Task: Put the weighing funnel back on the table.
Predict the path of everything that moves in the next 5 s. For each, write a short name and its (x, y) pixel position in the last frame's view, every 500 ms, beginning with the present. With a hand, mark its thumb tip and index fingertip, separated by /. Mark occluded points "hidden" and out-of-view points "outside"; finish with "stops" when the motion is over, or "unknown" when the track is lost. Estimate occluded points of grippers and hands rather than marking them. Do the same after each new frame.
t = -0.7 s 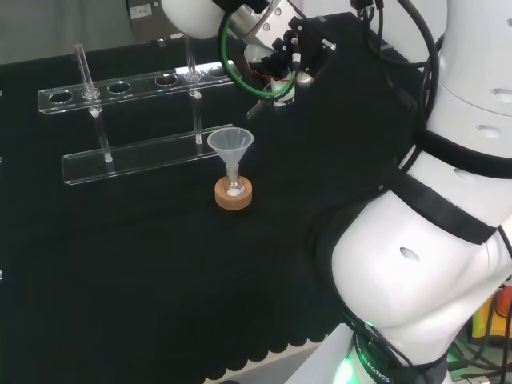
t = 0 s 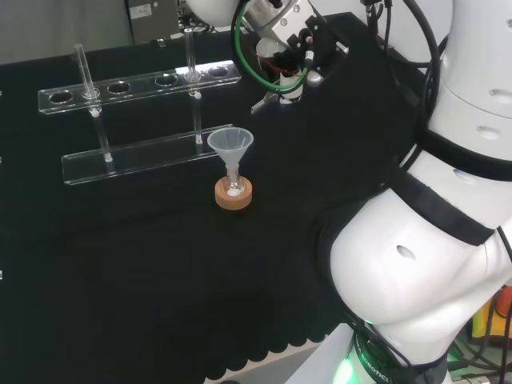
glass weighing funnel: (270, 98) (275, 98) (279, 98) (283, 98) (286, 110) (289, 121) (290, 131) (291, 139) (291, 143) (288, 146) (288, 149)
five-fingered robot hand: (286, 101)/(280, 86) (290, 102)/(285, 88) (294, 104)/(289, 89) (298, 106)/(294, 90) (300, 118)/(297, 103) (302, 129)/(299, 115) (302, 139)/(300, 125) (303, 147)/(302, 133) (301, 150)/(300, 137) (299, 153)/(298, 140) (298, 156)/(297, 142)

